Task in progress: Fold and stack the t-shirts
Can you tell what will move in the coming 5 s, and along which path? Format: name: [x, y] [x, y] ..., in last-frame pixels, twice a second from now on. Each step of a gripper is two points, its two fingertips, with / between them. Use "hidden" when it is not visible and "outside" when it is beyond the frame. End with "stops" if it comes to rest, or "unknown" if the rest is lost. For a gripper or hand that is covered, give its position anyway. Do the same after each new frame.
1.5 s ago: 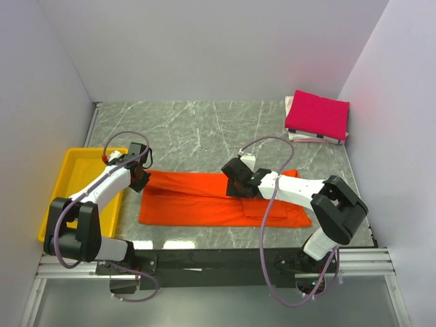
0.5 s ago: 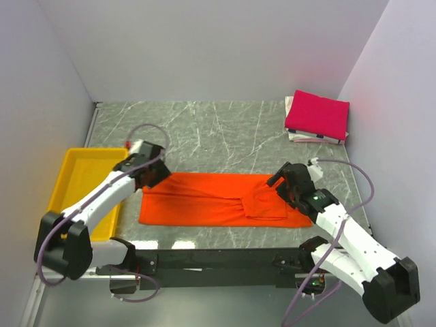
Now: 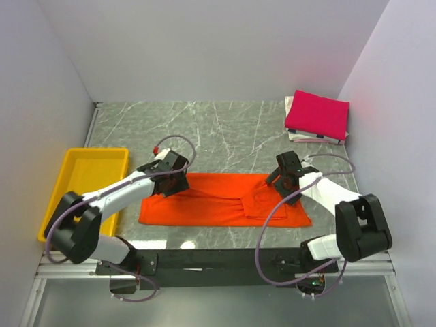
orange t-shirt: [223, 200] [214, 191] [205, 183] [206, 185] [212, 188] [211, 189] [211, 187] [211, 181] [211, 180] [212, 180] [216, 182]
robot's left gripper: [174, 192]/[186, 187] [159, 183]/[169, 175] [159, 179]/[169, 172] [165, 201]/[175, 194] [181, 219]/[191, 210] [192, 160]/[204, 155] [210, 138]/[220, 137] [194, 137]/[204, 133] [165, 179]/[175, 172] [167, 209]/[177, 201] [179, 223]/[188, 216]
robot's right gripper: [270, 185]/[284, 199] [253, 162]/[266, 173] [232, 134]/[246, 141] [232, 132]/[248, 137] [245, 135]/[262, 140] [250, 156]/[263, 161] [255, 149]/[263, 153] [241, 129]/[249, 133] [236, 125]/[245, 129] [236, 123]/[246, 126] [238, 122]/[248, 125]

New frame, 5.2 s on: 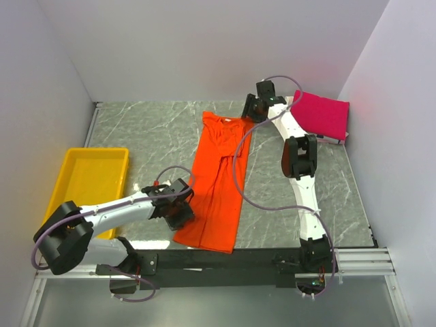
orange t-shirt: [218, 183] [218, 183] [218, 183] [218, 183] [218, 183] [218, 183] [218, 184] [219, 188] [220, 191] [221, 178] [221, 170]
robot's left gripper: [183, 226]/[193, 220] [172, 214]/[190, 202] [164, 232]/[177, 224] [166, 236]/[178, 230] [170, 237]/[179, 232] [172, 237]/[179, 232] [173, 239]/[178, 237] [184, 240]/[184, 240] [191, 246]/[191, 246] [196, 207]/[196, 207] [203, 178]/[203, 178]
robot's right gripper: [241, 118]/[252, 122] [248, 116]/[260, 121] [237, 216]/[249, 218] [230, 239]/[240, 242] [227, 247]/[235, 249] [226, 250]/[229, 252] [228, 252]/[228, 252] [238, 250]/[238, 250] [239, 257]/[239, 257] [236, 217]/[236, 217] [238, 189]/[238, 189]

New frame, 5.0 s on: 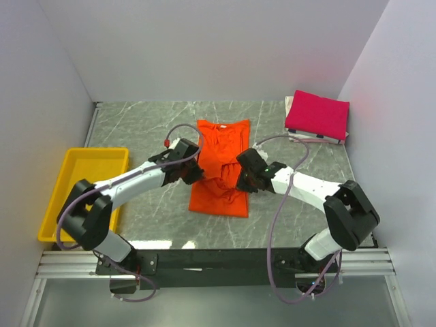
robot's left gripper: [203, 176]/[203, 176] [205, 168]/[205, 168] [201, 166]/[201, 166] [199, 165]/[199, 165] [187, 164]/[200, 152] [203, 168]/[203, 168] [200, 160]/[200, 160] [193, 162]/[195, 160] [202, 154]/[202, 154] [200, 162]/[200, 162] [188, 154]/[195, 148]
robot's right gripper: [238, 188]/[238, 188] [242, 177]/[242, 177] [241, 176]/[241, 176] [241, 172]/[241, 172] [241, 164]/[250, 169] [231, 175]/[233, 176] [236, 168]/[238, 168] [238, 165]/[240, 166] [232, 155]/[235, 156] [233, 159]/[235, 160] [241, 147]/[245, 149]

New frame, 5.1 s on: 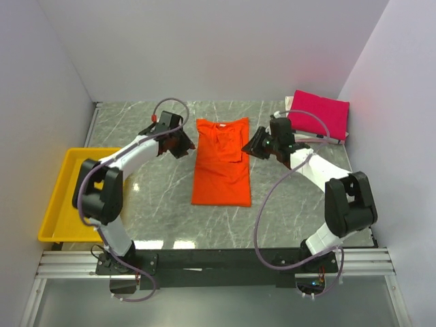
orange t-shirt: [222, 163] [222, 163] [222, 163] [222, 163] [221, 171] [220, 184] [219, 196] stops
robot's left gripper: [188, 153]/[194, 148] [190, 193]/[194, 190] [184, 201]/[194, 194] [191, 203]/[197, 199] [196, 207]/[196, 207] [181, 241]/[189, 238] [177, 175]/[182, 171] [185, 150]/[190, 147] [189, 150]/[196, 147] [187, 152]/[191, 150] [192, 151]/[196, 150]
robot's right gripper: [242, 150]/[246, 152] [244, 171]/[246, 172] [251, 181]/[257, 185] [244, 200]/[250, 204] [246, 209]/[246, 209] [248, 237]/[257, 239] [242, 164]/[250, 166] [245, 149]/[252, 151] [244, 151]/[250, 153] [243, 149]/[250, 151] [241, 153]/[247, 155]

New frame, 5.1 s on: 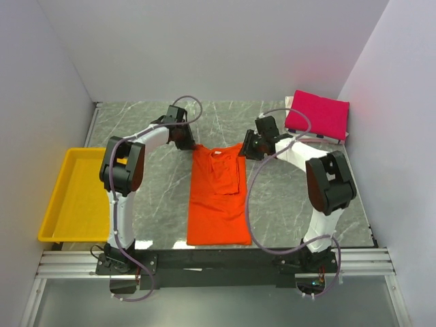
robot's left gripper: [194, 149]/[197, 148] [196, 144]/[201, 142] [198, 142]/[202, 140] [200, 142]/[200, 142] [196, 141]/[205, 138] [185, 139]/[192, 134] [193, 179]/[199, 174] [200, 188]/[207, 184] [200, 190]/[205, 187] stops
robot's right gripper: [239, 155]/[245, 157] [228, 157]/[235, 158] [243, 147]/[250, 149] [248, 147]/[248, 147] [246, 142]/[256, 145] [223, 144]/[230, 144] [220, 154]/[227, 153] [220, 159]/[228, 158] [219, 159]/[222, 159] [224, 160]/[224, 160] [230, 164]/[230, 164]

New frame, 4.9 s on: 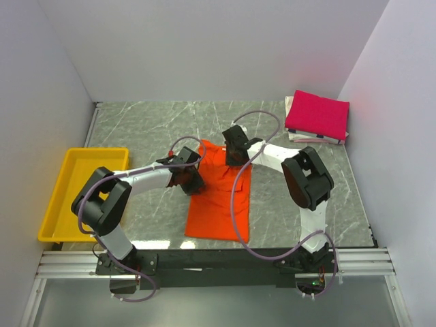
orange t-shirt: [221, 193] [221, 193] [221, 193] [221, 193] [221, 193] [221, 193] [221, 193] [224, 197] [226, 186] [227, 182] [227, 179]
robot's left gripper: [199, 192]/[205, 188] [195, 186]/[208, 178] [181, 206]/[195, 199] [179, 237]/[192, 231] [181, 237]/[191, 233] [185, 235]/[192, 231] [189, 232]/[189, 232] [189, 244]/[189, 244] [194, 192]/[194, 192] [203, 167]/[203, 167] [208, 154]/[208, 154]
robot's right gripper: [230, 164]/[230, 164] [232, 157]/[242, 159] [247, 213]/[257, 216] [243, 239]/[251, 244] [242, 242]/[248, 248] [243, 237]/[247, 241] [245, 239]/[245, 239] [247, 248]/[247, 248] [254, 206]/[254, 206] [258, 182]/[258, 182] [255, 170]/[255, 170]

